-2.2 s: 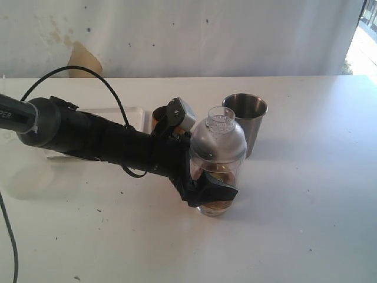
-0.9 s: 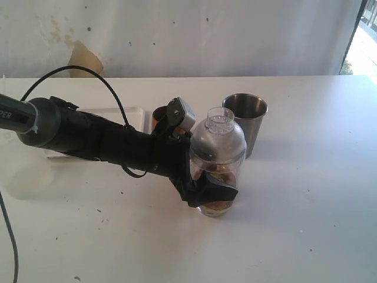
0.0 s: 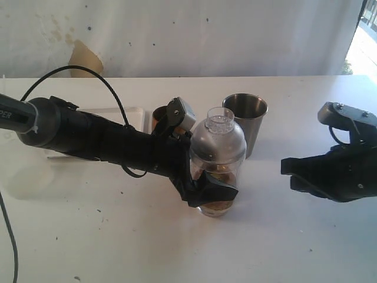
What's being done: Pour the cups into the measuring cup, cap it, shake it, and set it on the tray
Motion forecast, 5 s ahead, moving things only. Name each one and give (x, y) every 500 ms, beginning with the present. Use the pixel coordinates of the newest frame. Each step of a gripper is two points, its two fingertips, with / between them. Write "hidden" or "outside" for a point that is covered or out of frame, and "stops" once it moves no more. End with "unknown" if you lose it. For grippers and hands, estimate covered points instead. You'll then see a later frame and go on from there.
clear plastic shaker: (217, 162) (217, 162) (218, 163) (219, 164) (219, 165) (220, 163) (208, 116) (182, 81) (156, 69) (133, 61) (115, 62)
robot's left gripper: (221, 159)/(237, 196) (221, 159)/(237, 196) (225, 158)/(241, 193) (227, 156)/(242, 192) (228, 156)/(243, 192) (227, 157)/(241, 188) (218, 121)/(234, 154) (202, 67)/(221, 105) (171, 55)/(188, 88) (146, 46)/(169, 82) (124, 43)/(148, 79)
robot's right gripper: (295, 182)/(295, 182) (256, 169)/(256, 169) (247, 171)/(247, 171) (247, 171)/(247, 171) (246, 171)/(246, 171) (247, 171)/(247, 171) (275, 130)/(275, 130) (300, 95)/(300, 95) (301, 97)/(301, 97) (304, 90)/(304, 90) (317, 71)/(317, 71)

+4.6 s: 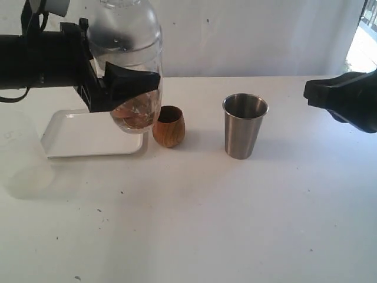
clear plastic shaker: (128, 59) (112, 63) (82, 50) (50, 27) hidden hidden hidden hidden hidden hidden hidden
robot's left gripper: (141, 43)/(164, 79) (125, 47)/(147, 84) (95, 26)/(122, 65) outside/(46, 5) outside outside outside outside outside outside outside
robot's right gripper: (306, 89)/(306, 89) (322, 65)/(322, 65) (351, 47)/(351, 47) outside outside outside stops

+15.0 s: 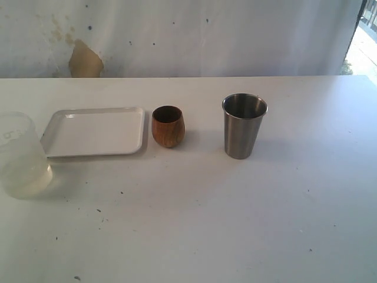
clear plastic shaker: hidden hidden hidden hidden hidden hidden (1, 93) hidden (5, 25) (73, 43) (103, 68)
robot's left gripper: outside outside outside outside outside outside outside outside outside (86, 9)/(124, 18) (97, 64)/(132, 73)

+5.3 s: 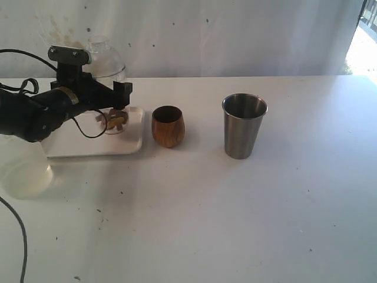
clear plastic shaker: (107, 86) (103, 92) (100, 97) stops
robot's left gripper: (98, 80)/(131, 86) (93, 90)/(127, 94) (86, 88)/(127, 92) (80, 63)/(123, 66) (60, 18)/(110, 21) outside outside outside outside outside outside

